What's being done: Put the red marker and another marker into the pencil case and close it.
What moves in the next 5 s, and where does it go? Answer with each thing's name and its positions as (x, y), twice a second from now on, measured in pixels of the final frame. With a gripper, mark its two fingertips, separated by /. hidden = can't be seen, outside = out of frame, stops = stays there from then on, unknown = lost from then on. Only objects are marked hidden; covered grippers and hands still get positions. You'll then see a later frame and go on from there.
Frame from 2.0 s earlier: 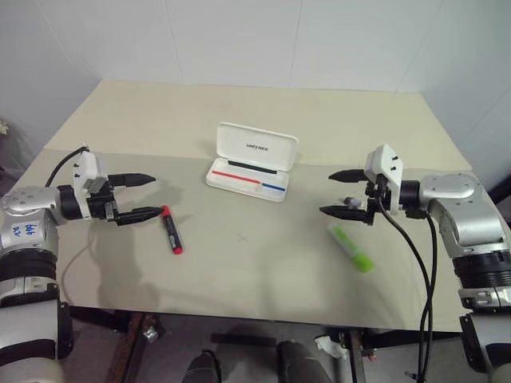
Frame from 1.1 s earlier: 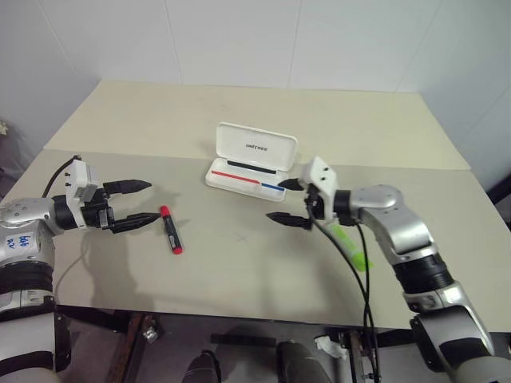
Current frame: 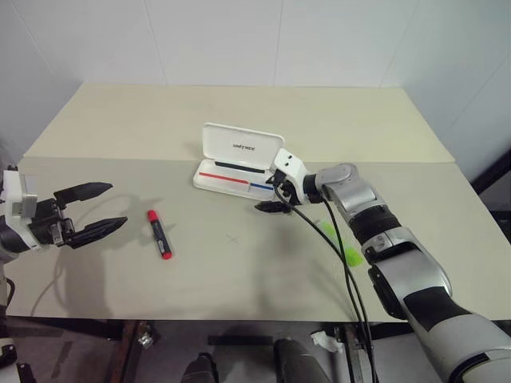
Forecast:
white pencil case: (239, 162) (238, 162) (238, 162) (247, 153) (256, 177) (256, 202) (255, 220) (258, 221) stops
red and black marker: (160, 235) (158, 235) (158, 235) (159, 236) (162, 235) (165, 234) (167, 233) (170, 232) stops
green highlighter: (339, 243) (338, 243) (338, 243) (340, 245) (344, 247) (346, 248) (348, 248) stops
small grey eraser: hidden hidden hidden (342, 199) hidden hidden (350, 203) (352, 203) (354, 203) hidden (354, 204)
left gripper: (113, 185)/(128, 218) (108, 187)/(125, 220) (104, 188)/(123, 222) (115, 188)/(132, 222) (123, 192)/(139, 225) (124, 196)/(139, 230) (126, 199)/(140, 232) (128, 198)/(144, 231) (134, 202)/(157, 227) (142, 210)/(174, 215) (146, 222)/(180, 222)
right gripper: (265, 182)/(255, 207) (261, 185)/(253, 206) (258, 188)/(254, 203) (266, 187)/(262, 197) (279, 212)/(276, 221) (282, 236)/(279, 245) (280, 251)/(280, 266) (271, 241)/(276, 280) (273, 221)/(276, 261) (294, 192)/(291, 229) (304, 188)/(301, 225)

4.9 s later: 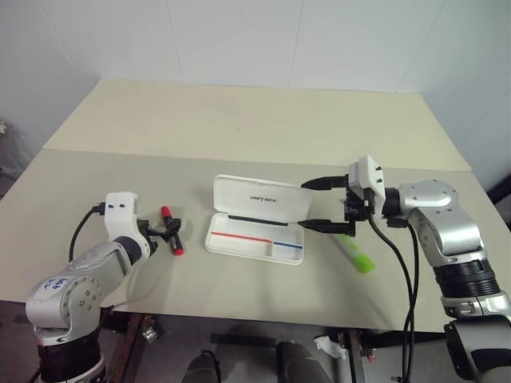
red and black marker: (172, 231) (175, 230) (159, 233) (158, 188) (212, 192) (256, 210) (269, 218) (269, 232) (269, 228) stops
small grey eraser: (354, 203) (354, 204) (355, 204) (357, 205) (361, 206) (363, 207) (363, 207) (363, 207) (363, 207) (361, 206) (358, 206)
left gripper: (144, 222)/(179, 221) (155, 224)/(186, 227) (155, 223)/(168, 224) (162, 173)/(172, 180) (227, 184)/(229, 195) (270, 205)/(270, 217) (282, 213)/(282, 226) (286, 211)/(282, 241) (280, 209)/(276, 249) (228, 201)/(225, 245) (189, 205)/(186, 249)
right gripper: (300, 186)/(297, 223) (320, 195)/(319, 233) (323, 190)/(319, 226) (325, 194)/(322, 230) (332, 197)/(327, 233) (346, 203)/(336, 240) (352, 205)/(340, 240) (353, 204)/(340, 239) (356, 226)/(340, 255) (354, 236)/(334, 259) (352, 237)/(330, 255)

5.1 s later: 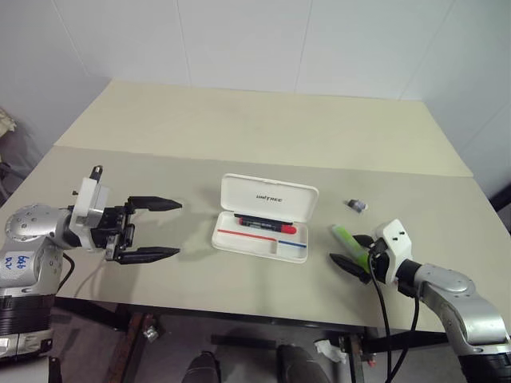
green highlighter: (355, 249) (357, 246) (349, 216) (309, 198) (271, 217) (239, 232) (236, 241) (236, 237) (238, 239) stops
left gripper: (182, 206)/(180, 251) (167, 197)/(168, 239) (166, 187)/(169, 228) (169, 181)/(171, 221) (173, 189)/(174, 228) (176, 196)/(175, 235) (173, 196)/(172, 235) (172, 195)/(172, 235) (174, 195)/(173, 234) (176, 195)/(175, 233) (179, 194)/(178, 232)
right gripper: (351, 236)/(329, 255) (351, 238)/(339, 245) (339, 205)/(327, 214) (291, 188)/(284, 204) (257, 208)/(251, 224) (228, 223)/(224, 239) (230, 234)/(226, 249) (227, 228)/(222, 243) (230, 225)/(225, 249) (234, 223)/(228, 255) (253, 224)/(246, 256)

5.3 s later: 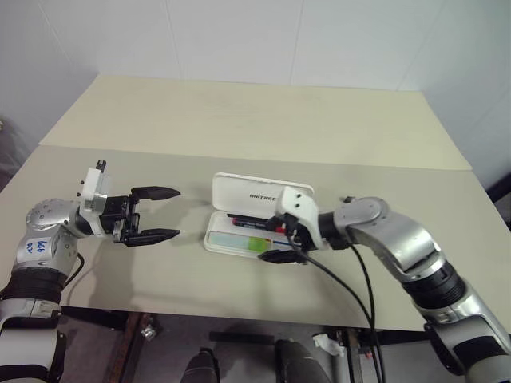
right gripper: (264, 224)/(257, 256) (263, 232)/(257, 265) (246, 244)/(243, 278) (240, 240)/(236, 274) (240, 237)/(235, 271) (260, 218)/(253, 251) (293, 205)/(282, 233) (328, 193)/(312, 215) (346, 187)/(328, 207) (350, 189)/(335, 208) (354, 191)/(341, 210)

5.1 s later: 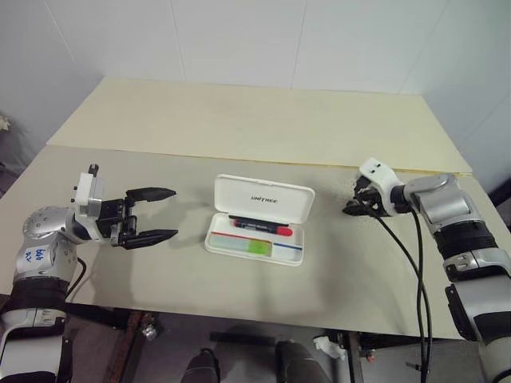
small grey eraser: (355, 203) (355, 201) (353, 200) (339, 183) (311, 171) (281, 201) (279, 247) (283, 245) (283, 249) stops
left gripper: (176, 192)/(178, 231) (175, 190)/(177, 229) (175, 191)/(177, 230) (177, 189)/(180, 228) (178, 188)/(181, 228) (180, 190)/(182, 229) (179, 193)/(182, 231) (178, 196)/(180, 235) (177, 196)/(179, 235) (180, 187)/(183, 224) (193, 176)/(196, 195)
right gripper: (354, 191)/(343, 211) (350, 195)/(344, 204) (349, 195)/(344, 201) (332, 180)/(328, 185) (300, 167)/(299, 172) (269, 198)/(268, 203) (270, 244)/(268, 250) (274, 242)/(272, 247) (276, 234)/(276, 259) (276, 210)/(274, 247) (295, 183)/(290, 220)

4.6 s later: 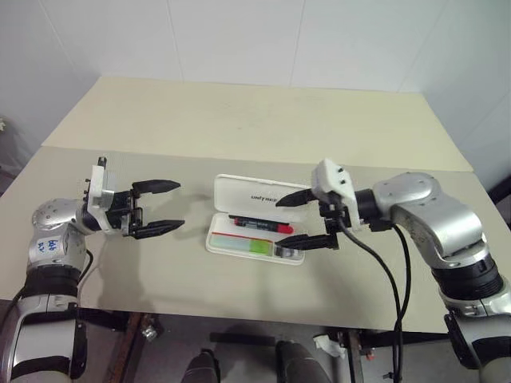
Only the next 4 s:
white pencil case: (259, 219) (259, 219) (263, 219) (264, 224) (263, 230) (263, 237) stops
left gripper: (180, 184)/(184, 222) (196, 174)/(198, 188) (209, 178)/(210, 182) (222, 190)/(222, 193) (233, 204)/(232, 207) (244, 218)/(242, 221) (249, 222)/(247, 225) (242, 208)/(242, 221) (226, 191)/(229, 219)
right gripper: (275, 205)/(274, 243) (300, 177)/(294, 215) (317, 175)/(309, 211) (333, 181)/(324, 215) (347, 185)/(339, 218) (360, 188)/(354, 221) (372, 184)/(365, 217) (366, 179)/(359, 212) (362, 176)/(354, 208)

